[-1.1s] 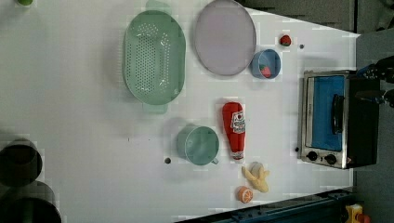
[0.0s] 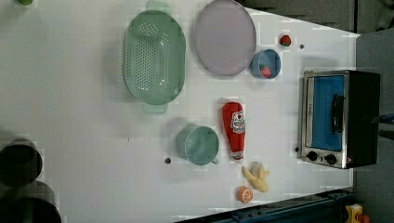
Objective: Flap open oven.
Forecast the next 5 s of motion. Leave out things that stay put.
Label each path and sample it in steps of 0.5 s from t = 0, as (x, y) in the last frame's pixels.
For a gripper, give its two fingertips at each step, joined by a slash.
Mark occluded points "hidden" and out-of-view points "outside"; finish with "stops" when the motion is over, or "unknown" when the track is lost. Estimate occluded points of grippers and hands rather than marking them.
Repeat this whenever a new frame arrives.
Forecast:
blue oven door with black handle: (328, 113) (328, 113) (328, 113) (328, 113) (328, 113) (328, 113) (327, 113) (323, 113) (311, 113) (298, 113) (293, 112)
robot gripper: (372, 120)/(379, 133) (362, 128)/(363, 131) (372, 119)/(373, 122) (359, 118)/(360, 121) (347, 116)/(347, 119) (339, 116)/(339, 119) (336, 115)/(336, 118) (326, 113)/(326, 116) (301, 111)/(301, 115) (282, 113)/(282, 116) (281, 110)/(281, 113)

